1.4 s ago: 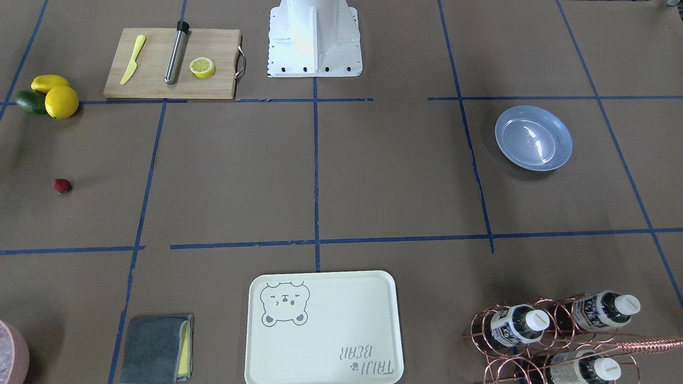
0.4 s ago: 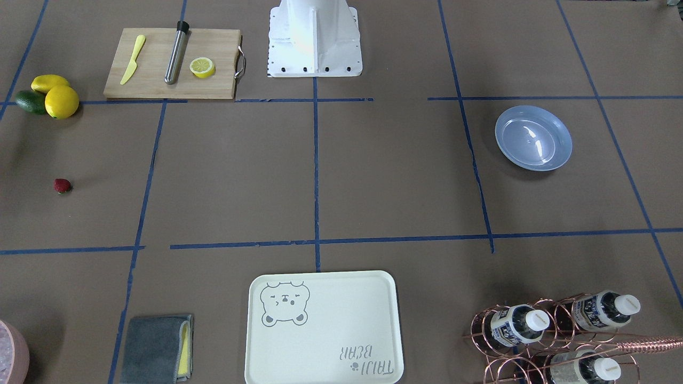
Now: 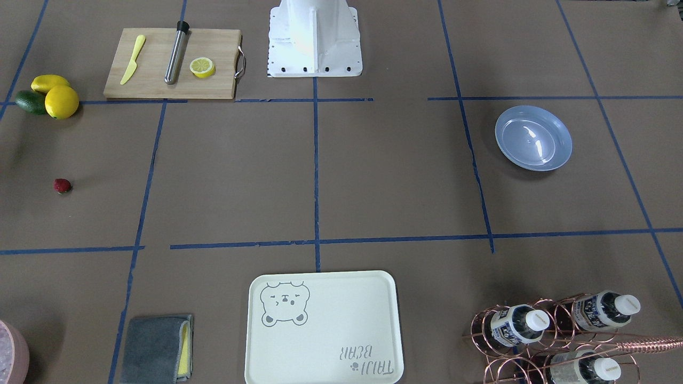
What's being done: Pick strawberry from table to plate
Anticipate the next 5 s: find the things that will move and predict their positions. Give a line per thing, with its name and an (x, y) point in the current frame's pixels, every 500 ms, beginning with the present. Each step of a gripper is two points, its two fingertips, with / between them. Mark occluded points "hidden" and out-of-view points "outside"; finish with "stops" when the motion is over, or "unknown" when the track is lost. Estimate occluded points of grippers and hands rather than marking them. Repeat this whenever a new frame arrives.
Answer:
blue plate: (534, 138) (534, 138) (534, 138) (534, 138) (534, 138) (532, 138) (531, 139) (521, 145) (474, 150) (401, 153) (328, 156)
robot's left gripper: outside outside outside/(662, 124) (622, 152)/(589, 138) (598, 157)/(567, 144) (583, 161)/(555, 147) (567, 158)/(556, 153) (548, 156)/(546, 155) (478, 150)/(477, 150) (369, 142)/(368, 142) (346, 151)/(344, 151)

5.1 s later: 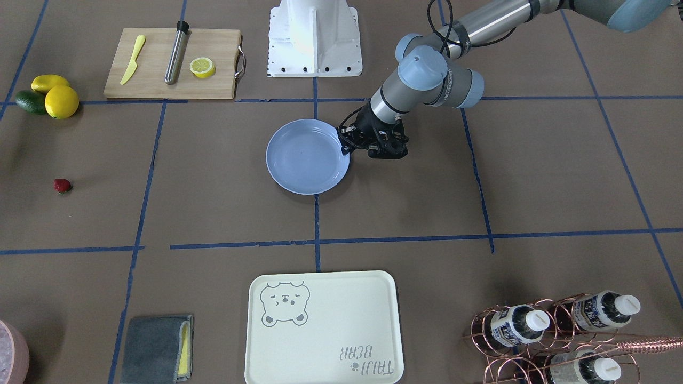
blue plate: (307, 157) (310, 159) (313, 162) (316, 165) stops
red strawberry: (63, 186) (63, 186) (63, 186) (63, 186) (63, 186) (63, 186) (63, 186) (63, 186) (63, 186) (74, 182) (89, 177)
robot's left gripper: (345, 153)/(343, 153) (346, 155)/(345, 154) (348, 155)/(347, 155) (354, 160)/(352, 160) (356, 160)/(349, 160) (360, 153)/(345, 152) (365, 148)/(350, 146) stops
robot's right gripper: outside outside outside outside outside outside (27, 151)/outside (62, 177)/(24, 181) (79, 184)/(41, 186) (74, 187)/(49, 188) (82, 184)/(68, 184)

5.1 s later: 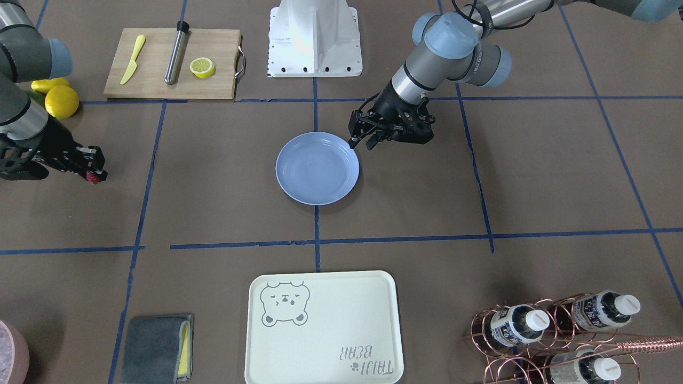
red strawberry: (93, 176) (187, 161) (282, 145) (295, 153) (309, 160) (314, 164) (316, 166) stops
robot's left gripper: (367, 148)/(351, 146) (382, 149)/(365, 146) (412, 143)/(395, 139) (417, 139)/(400, 135) (416, 139)/(399, 135) (416, 140)/(399, 136) (416, 141)/(399, 137) (416, 142)/(399, 138) (419, 143)/(402, 139) (460, 151)/(442, 147) (564, 159)/(543, 154)
robot's right gripper: (102, 179)/(89, 179) (225, 157)/(214, 156) (307, 155)/(296, 153) (318, 163)/(307, 160) (318, 166)/(307, 163) (320, 171)/(309, 167) (321, 173)/(310, 169) (324, 174)/(307, 168) (326, 170)/(295, 160) (260, 148)/(226, 141) (116, 135)/(75, 134)

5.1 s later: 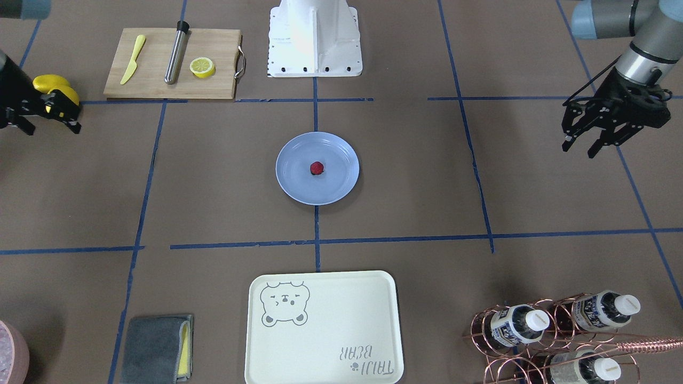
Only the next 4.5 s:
robot's left gripper: (587, 156)/(565, 150) (661, 142)/(622, 132) outside/(682, 119) outside outside outside outside outside stops
robot's right gripper: (75, 131)/(32, 132) outside outside outside outside outside outside outside outside outside

